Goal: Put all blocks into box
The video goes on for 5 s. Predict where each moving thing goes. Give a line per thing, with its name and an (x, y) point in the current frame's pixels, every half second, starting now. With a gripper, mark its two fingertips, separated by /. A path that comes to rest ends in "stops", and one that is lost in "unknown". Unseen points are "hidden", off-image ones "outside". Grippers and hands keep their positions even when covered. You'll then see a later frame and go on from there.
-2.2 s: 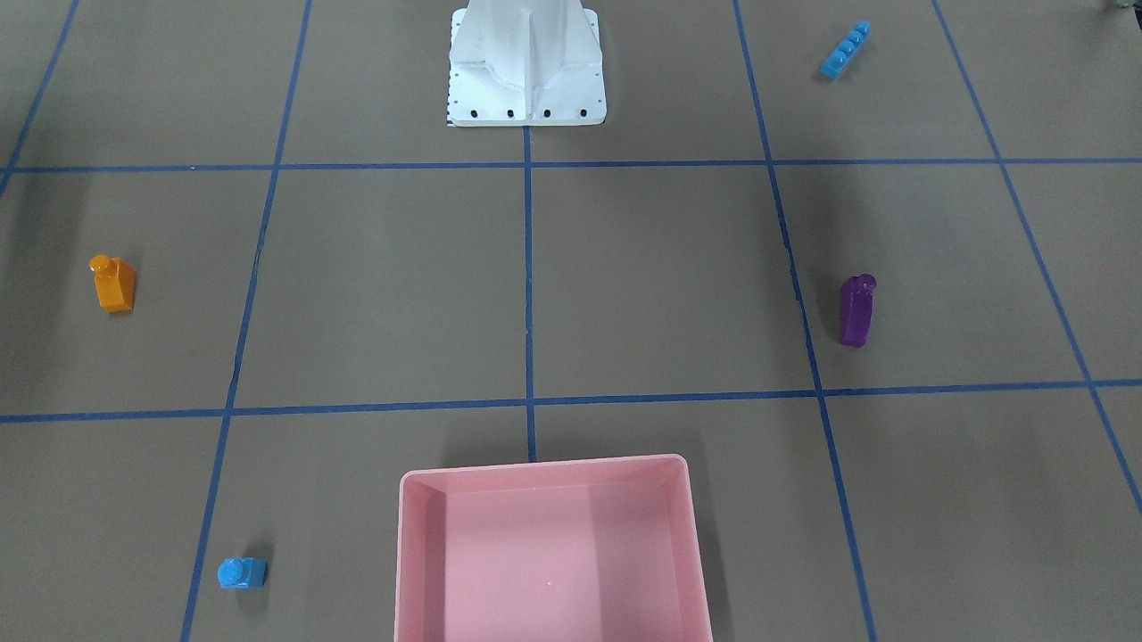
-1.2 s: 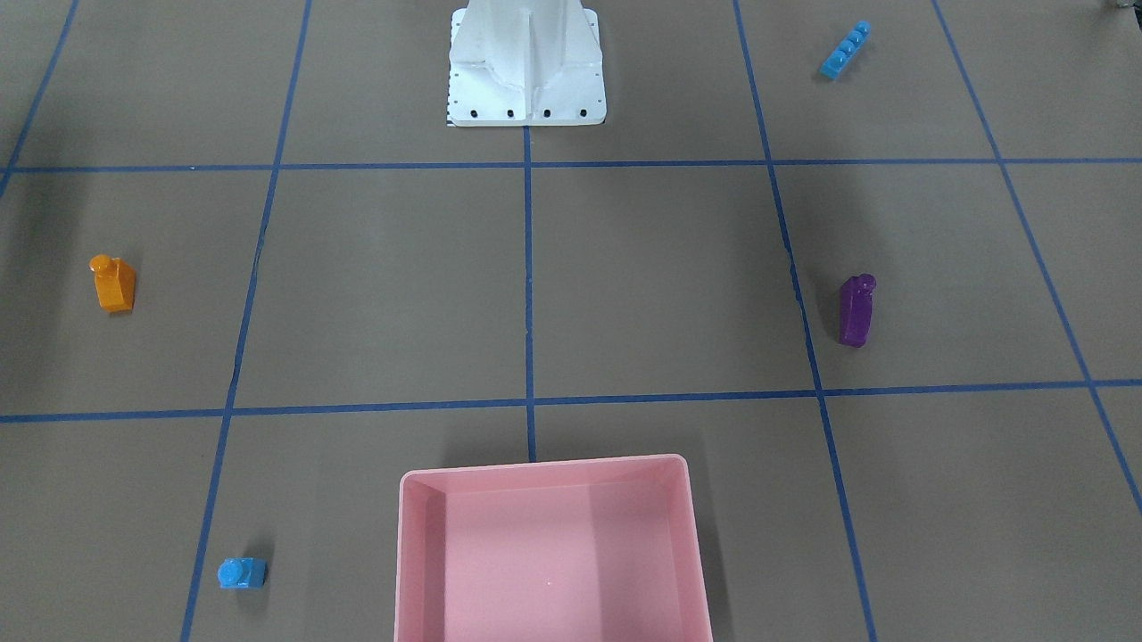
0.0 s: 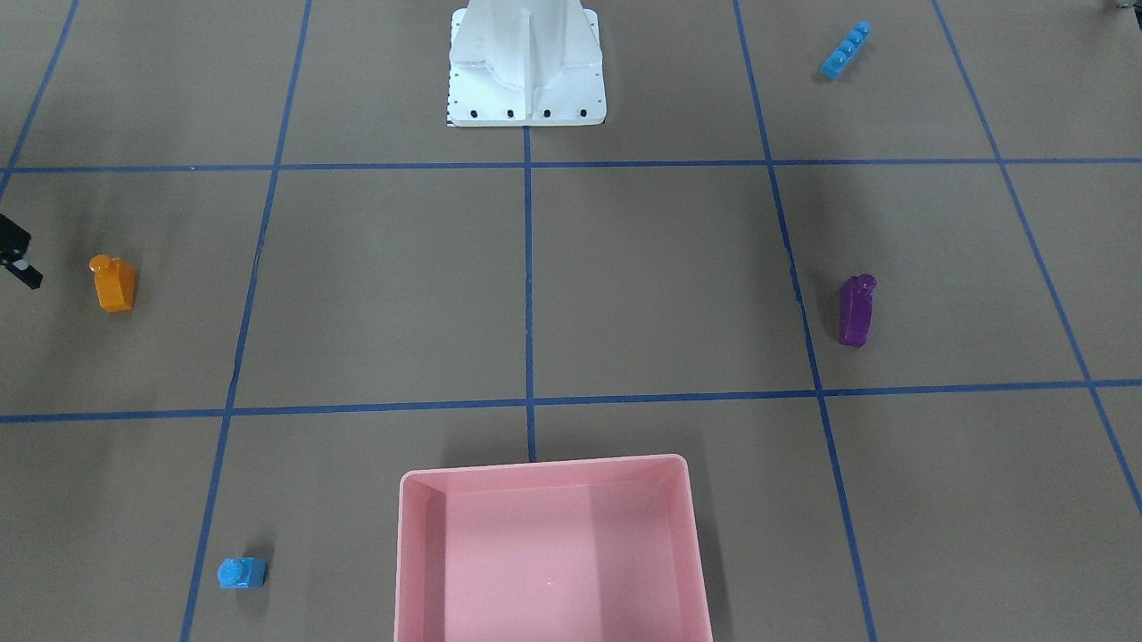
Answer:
orange block: (112, 284) (112, 284) (112, 284) (115, 286) (125, 296) (171, 329) (292, 412) (392, 498) (422, 515) (453, 532) (464, 539)
robot's right gripper: (35, 286)/outside (117, 300)/(45, 311) (132, 279)/(63, 288) (145, 273)/(81, 284) (133, 281)/(108, 285) (181, 321)/(154, 328) (321, 406)/(291, 411) (432, 511)/(399, 513) (447, 555)/(415, 559) (464, 549)/(410, 555) (457, 510)/(369, 519)

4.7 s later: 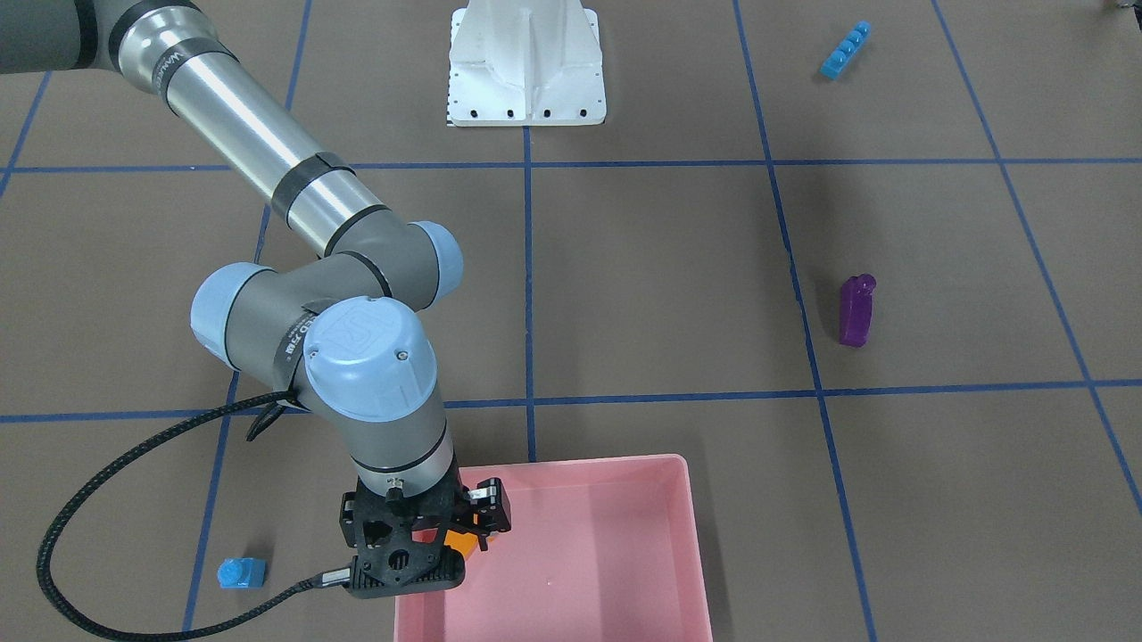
purple block: (856, 310) (856, 310) (856, 310) (856, 310) (856, 310) (856, 310) (838, 313) (777, 401) (698, 533) (666, 574) (662, 575)
robot's left gripper: outside outside (1078, 288)/(1014, 270) (942, 297)/(880, 286) (889, 298)/(834, 289) (864, 307)/(842, 304) (851, 301)/(828, 297) (782, 353)/(753, 350) (698, 498)/(664, 498) (672, 548)/(638, 550) (669, 515)/(586, 517)
robot's right gripper: (475, 543)/(397, 552) (411, 478)/(322, 488) (248, 378)/(162, 392) (192, 319)/(108, 332) (179, 316)/(93, 330) (178, 316)/(92, 330) (178, 316)/(92, 330) (177, 320)/(91, 334) (173, 325)/(86, 338) (181, 365)/(93, 377) (187, 454)/(100, 467)

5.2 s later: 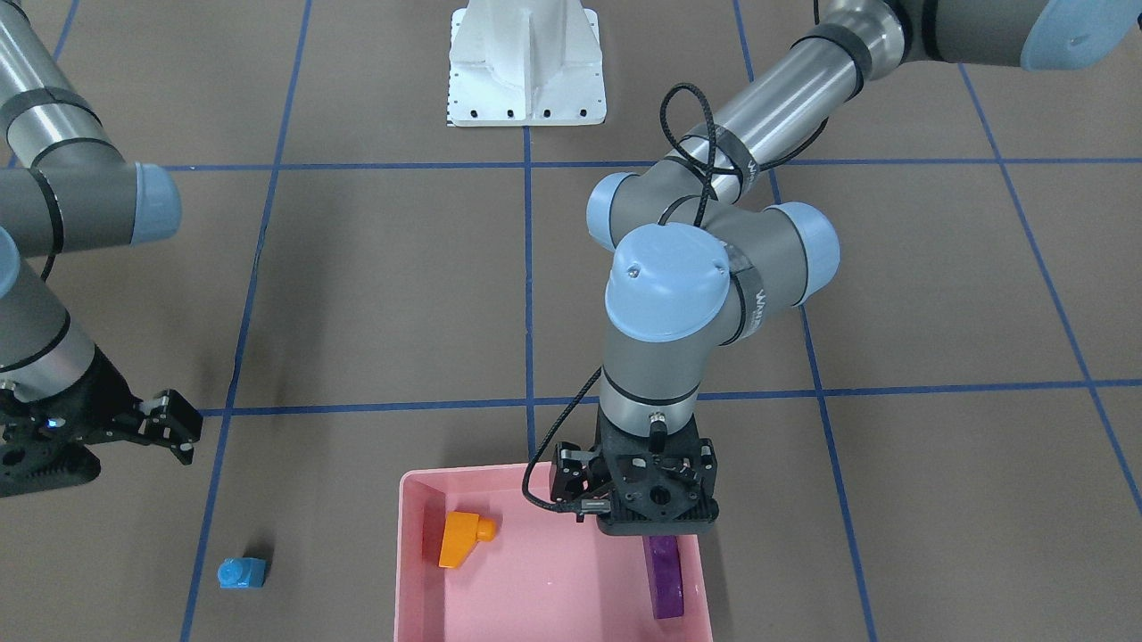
small blue block: (241, 572) (241, 572) (243, 572) (244, 572) (233, 582) (294, 590) (367, 597) (453, 577) (541, 555) stops
robot's left gripper: (695, 488)/(614, 484) (829, 397)/(753, 379) (845, 372)/(770, 353) (843, 371)/(768, 352) (843, 371)/(768, 352) (865, 355)/(791, 337) (892, 328)/(818, 310) (898, 325)/(824, 308) (934, 283)/(863, 270) (992, 183)/(923, 175) (953, 146)/(890, 135)
robot's right gripper: (199, 505)/(110, 518) (226, 569)/(142, 578) (266, 575)/(190, 579) (269, 570)/(227, 573) (256, 577)/(224, 579) (283, 606)/(249, 608) (443, 585)/(410, 583) (490, 565)/(429, 560) (431, 513)/(339, 511) (244, 425)/(148, 432) (137, 303)/(37, 310)

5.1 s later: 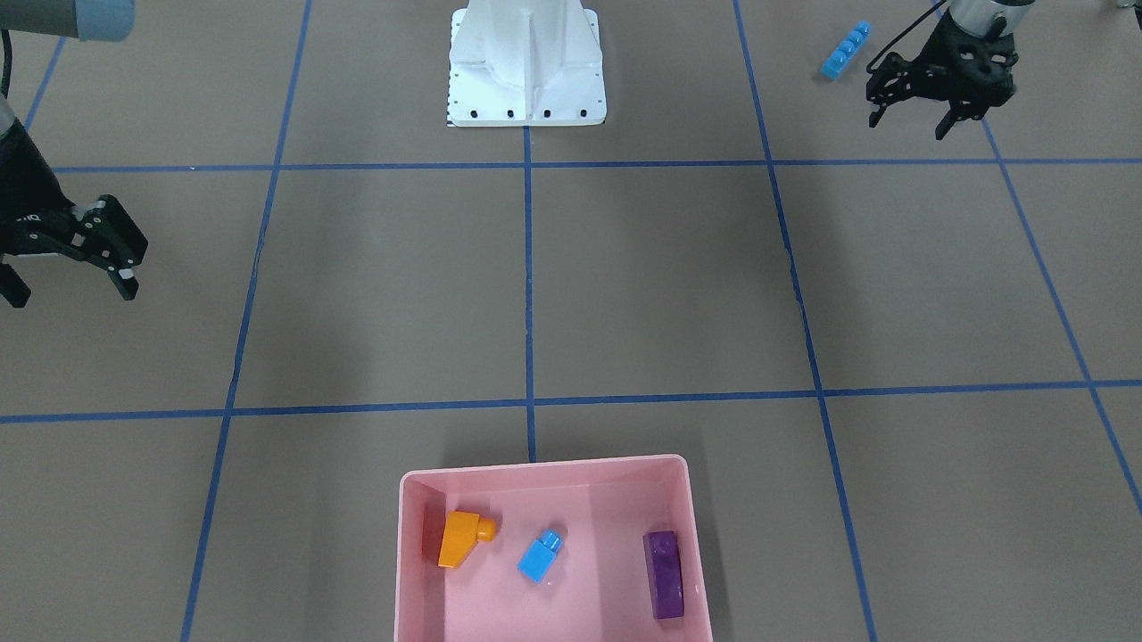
long blue block: (846, 50) (846, 50) (846, 50) (846, 50) (845, 51) (843, 51) (842, 52) (839, 53) (813, 71) (783, 91) (750, 120)
robot's left gripper: (937, 141)/(876, 129) (868, 84)/(814, 73) (859, 54)/(808, 42) (877, 71)/(828, 61) (858, 71)/(810, 59) (851, 72)/(808, 61) (850, 73)/(816, 65) (846, 73)/(823, 67) (837, 68)/(819, 64) (799, 93)/(780, 89) (738, 165)/(717, 160)

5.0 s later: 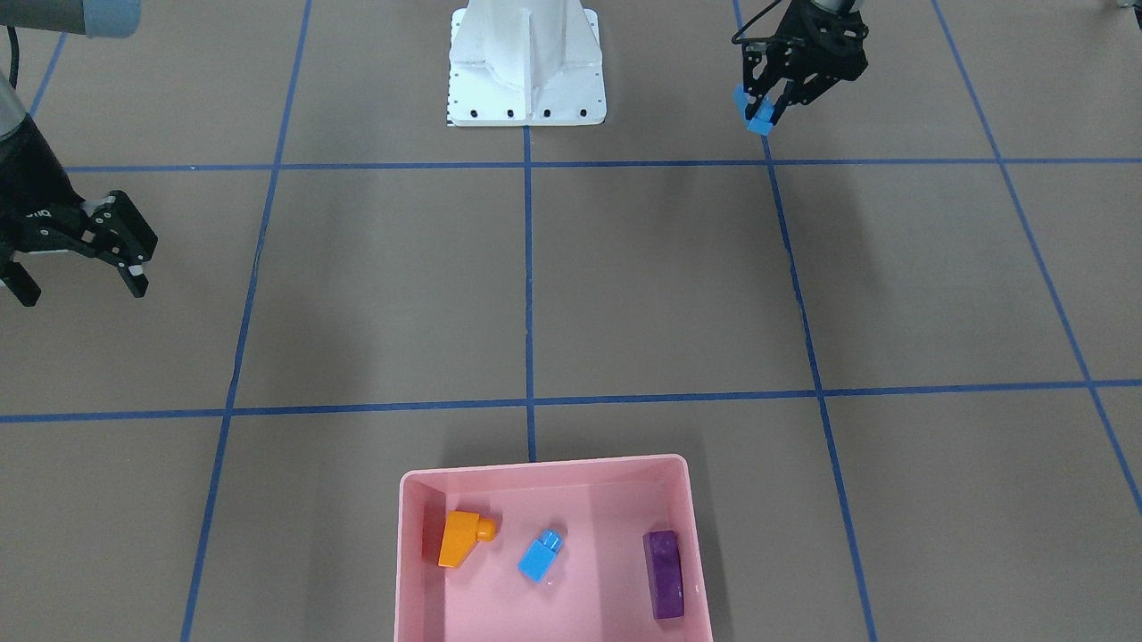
long blue block: (755, 111) (691, 227) (628, 343) hidden hidden hidden hidden hidden (621, 542) stops
robot's left gripper: (744, 157)/(723, 152) (677, 270)/(652, 267) (624, 418)/(593, 419) (614, 540)/(579, 543) (636, 573)/(603, 577) (630, 557)/(594, 561) (637, 524)/(555, 523) (753, 447)/(670, 428) (892, 388)/(811, 360) (901, 382)/(819, 354) (899, 379)/(818, 353)
robot's right gripper: (140, 294)/(41, 301) (135, 296)/(37, 303) (117, 282)/(19, 290) (79, 244)/outside (43, 199)/outside outside outside outside outside outside outside

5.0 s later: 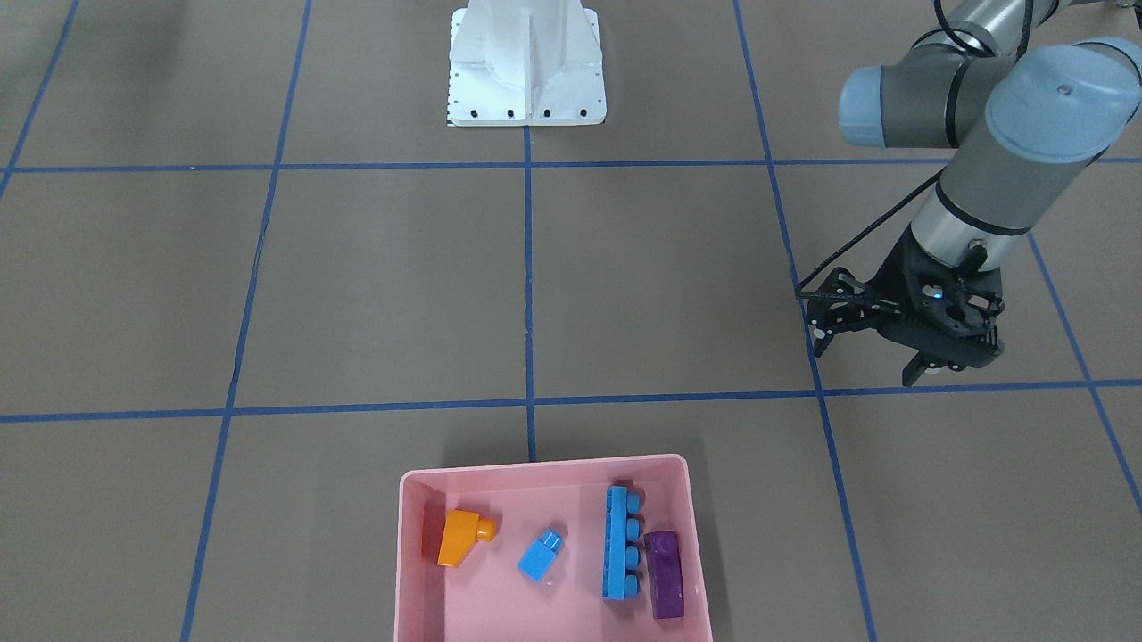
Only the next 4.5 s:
robot's left gripper: (899, 380)/(818, 353) (897, 377)/(815, 351) (898, 376)/(818, 350) (901, 369)/(822, 344) (901, 364)/(821, 339) (900, 362)/(821, 336) (906, 354)/(828, 329) (942, 318)/(867, 294) (1034, 291)/(956, 262) outside/(1072, 245)
robot's right gripper: outside outside outside outside outside outside outside outside outside (134, 401)/(101, 403)

